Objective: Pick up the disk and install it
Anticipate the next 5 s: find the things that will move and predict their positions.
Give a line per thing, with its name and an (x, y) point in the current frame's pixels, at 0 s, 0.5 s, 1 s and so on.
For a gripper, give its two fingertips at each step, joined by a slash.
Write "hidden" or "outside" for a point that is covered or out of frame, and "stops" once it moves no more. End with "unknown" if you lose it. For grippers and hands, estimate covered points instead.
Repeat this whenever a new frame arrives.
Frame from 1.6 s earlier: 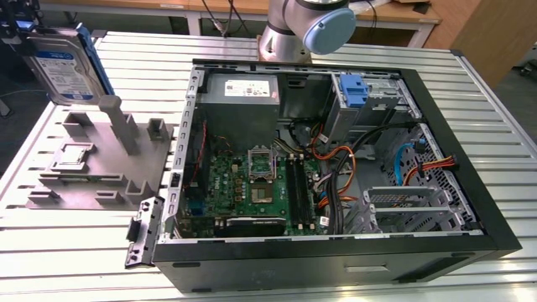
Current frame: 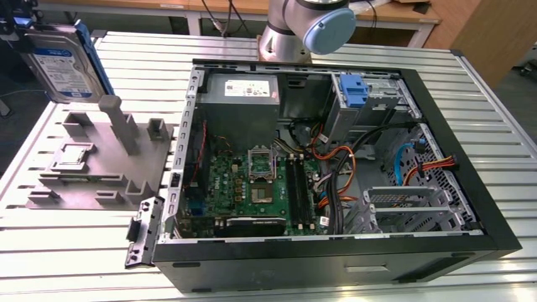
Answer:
gripper: (38, 42)/(29, 52) (37, 42)/(28, 52) (37, 41)/(28, 51) (37, 40)/(27, 50) (36, 40)/(27, 50) (35, 39)/(26, 49) (35, 38)/(26, 48) (34, 37)/(25, 47) (34, 36)/(24, 46) (33, 34)/(23, 44) (31, 32)/(22, 42)

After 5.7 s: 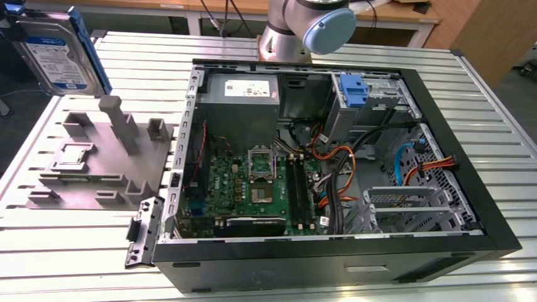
hard disk in blue caddy: (60, 54) (59, 52) (58, 51) (58, 50) (57, 49) (57, 48) (56, 47) (56, 46) stops
gripper: (31, 31)/(21, 41) (30, 29)/(20, 39) (29, 28)/(19, 38) (28, 27)/(18, 37) (28, 26)/(18, 36) (27, 25)/(17, 35) (26, 24)/(16, 34) (26, 23)/(15, 32) (25, 22)/(15, 31) stops

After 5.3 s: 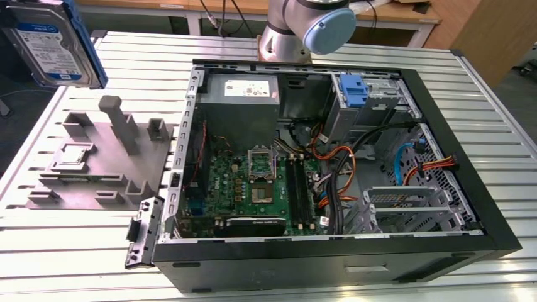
hard disk in blue caddy: (54, 43) (53, 41) (52, 40) (52, 39) (51, 38) (50, 36) (50, 36) (50, 36) (49, 34) (47, 31) (46, 30)
gripper: (23, 18)/(12, 28) (22, 17)/(11, 26) (21, 15)/(10, 25) (20, 14)/(9, 24) (19, 13)/(9, 22) (19, 12)/(8, 21) (18, 11)/(7, 20) (18, 11)/(7, 20) (17, 9)/(6, 19) (14, 5)/(3, 15) (13, 3)/(2, 12)

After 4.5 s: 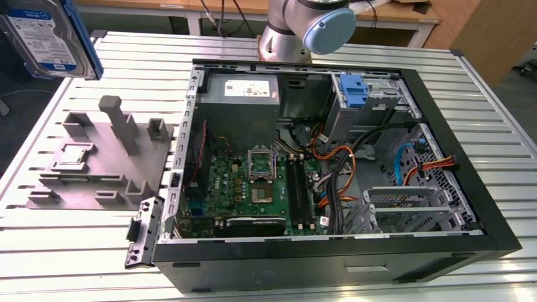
hard disk in blue caddy: (47, 31) (46, 30) (45, 28) (44, 25) (42, 21) (41, 19) (39, 16) (38, 14) (37, 12) stops
gripper: (14, 5)/(3, 15) (13, 3)/(2, 12) (12, 2)/(2, 11) outside outside outside outside outside outside outside outside

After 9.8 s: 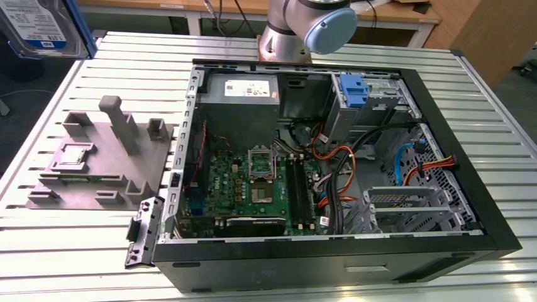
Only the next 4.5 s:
hard disk in blue caddy: (37, 8) (39, 8) (40, 8) (42, 8) (44, 8) (45, 8) (47, 8) stops

